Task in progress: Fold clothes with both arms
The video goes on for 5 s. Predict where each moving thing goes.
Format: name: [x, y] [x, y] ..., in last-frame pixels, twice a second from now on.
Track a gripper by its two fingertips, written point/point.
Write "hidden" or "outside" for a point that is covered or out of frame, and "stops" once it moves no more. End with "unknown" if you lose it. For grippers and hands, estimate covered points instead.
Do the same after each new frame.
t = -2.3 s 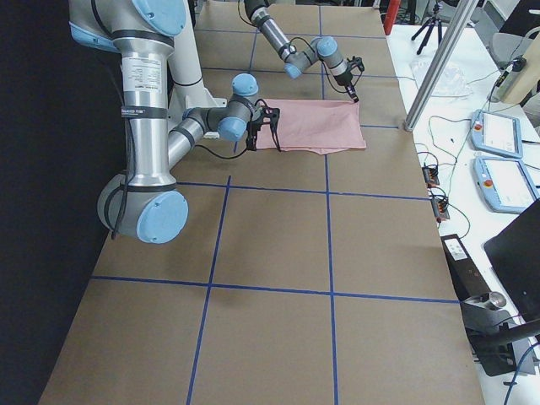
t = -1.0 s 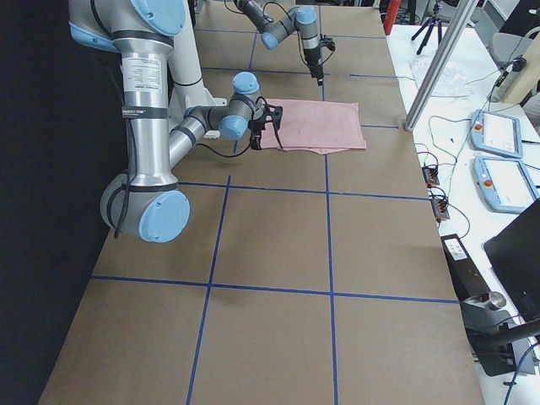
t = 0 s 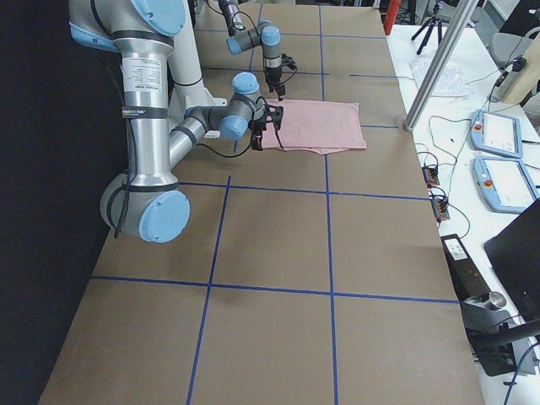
robot's left gripper: [270, 94]/[278, 102] [261, 95]/[269, 103] [259, 96]/[266, 105] [256, 97]/[263, 106] [256, 98]/[262, 106] [255, 98]/[261, 106] [257, 101]/[260, 105] [258, 102]/[258, 103] [257, 97]/[258, 98] stops
robot's right gripper: [264, 131]/[260, 150] [264, 131]/[260, 150] [264, 132]/[260, 150] [264, 132]/[261, 150] [264, 132]/[261, 150] [265, 132]/[261, 150] [265, 131]/[262, 150] [266, 131]/[262, 150] [266, 130]/[259, 147] [259, 127]/[250, 140] [265, 131]/[259, 147]

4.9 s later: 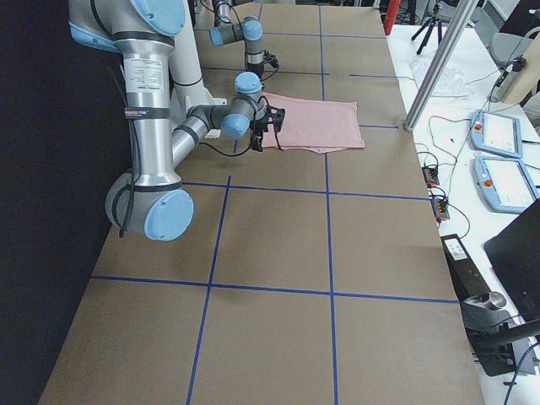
pink cloth: [307, 124] [307, 124] [307, 124] [307, 124] [306, 124] [306, 124] [305, 123] [291, 120] [293, 120] [296, 119] [299, 119]
robot's left gripper: [258, 97]/[258, 97] [258, 97]/[258, 97] [258, 97]/[258, 97] [258, 97]/[258, 97] [258, 97]/[258, 97] [258, 97]/[259, 97] [255, 94]/[255, 94] [236, 92]/[237, 93] [237, 85]/[237, 86] [260, 83]/[260, 83] [271, 83]/[271, 83]
robot's right gripper: [262, 128]/[253, 142] [262, 126]/[252, 138] [262, 131]/[252, 142] [262, 133]/[252, 144] [260, 137]/[255, 142] [258, 138]/[258, 138] [260, 130]/[259, 131] [250, 126]/[250, 126] [247, 122]/[246, 122] [267, 118]/[266, 118] [283, 118]/[283, 119]

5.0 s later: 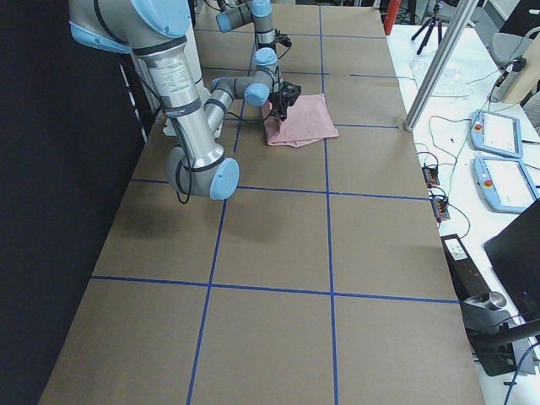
pink cloth: [299, 119] [307, 120] stops
robot's left gripper: [273, 83]/[273, 83] [313, 85]/[314, 85] [332, 76]/[341, 81] [335, 67]/[344, 73] [346, 35]/[351, 42] outside/[350, 8] outside outside outside outside outside
robot's right gripper: [285, 118]/[285, 118] [322, 115]/[321, 115] [346, 118]/[341, 129] [355, 122]/[351, 136] [360, 146]/[364, 161] [344, 189]/[354, 209] [307, 229]/[315, 257] [296, 246]/[301, 274] [294, 252]/[297, 281] stops

